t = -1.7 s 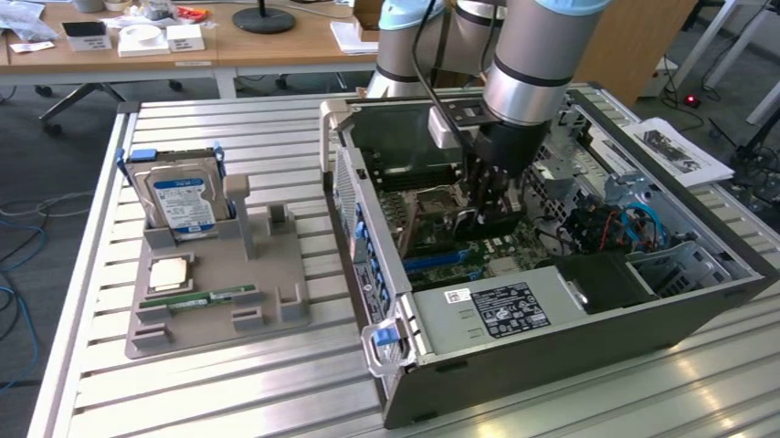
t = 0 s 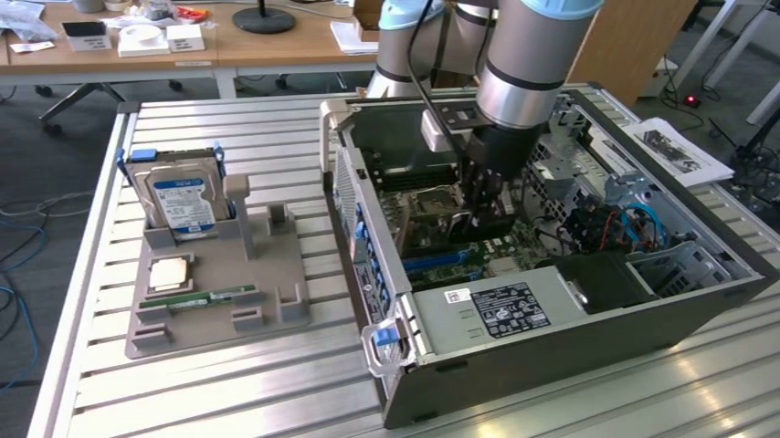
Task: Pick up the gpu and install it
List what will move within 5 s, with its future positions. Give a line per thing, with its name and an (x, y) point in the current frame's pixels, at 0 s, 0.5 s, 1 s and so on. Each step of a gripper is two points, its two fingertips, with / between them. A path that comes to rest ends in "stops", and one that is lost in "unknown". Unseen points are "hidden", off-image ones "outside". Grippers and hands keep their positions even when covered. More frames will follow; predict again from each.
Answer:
graphics card: (458, 231) (456, 233) (453, 235) (451, 236) (449, 237) (448, 238) stops
gripper: (466, 222)/(471, 231) (461, 223)/(466, 233) (459, 226)/(463, 236) (459, 227)/(463, 236) (459, 228)/(463, 238) (458, 229)/(462, 239) (456, 231)/(461, 240) stops

